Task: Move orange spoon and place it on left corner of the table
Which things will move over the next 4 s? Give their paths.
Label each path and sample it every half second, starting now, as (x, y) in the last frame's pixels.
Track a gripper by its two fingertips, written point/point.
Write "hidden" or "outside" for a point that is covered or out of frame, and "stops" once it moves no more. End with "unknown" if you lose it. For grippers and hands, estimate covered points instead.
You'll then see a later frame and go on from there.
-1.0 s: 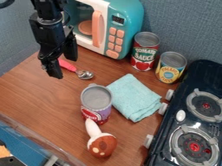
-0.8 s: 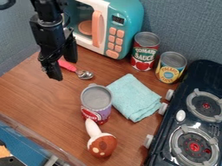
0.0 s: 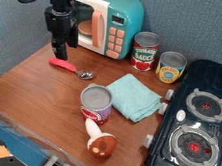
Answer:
spoon with orange-pink handle: (71, 68) (71, 68) (71, 68) (72, 68) (68, 62) (55, 54) (40, 49) (29, 61) (19, 74)
black robot gripper: (63, 59)/(73, 46) (58, 64)/(68, 53) (56, 70)/(66, 60) (59, 68)/(65, 61) (54, 64)/(58, 58) (43, 60)/(43, 54) (34, 59)/(28, 54) (25, 72)/(19, 67) (16, 85)/(10, 80)

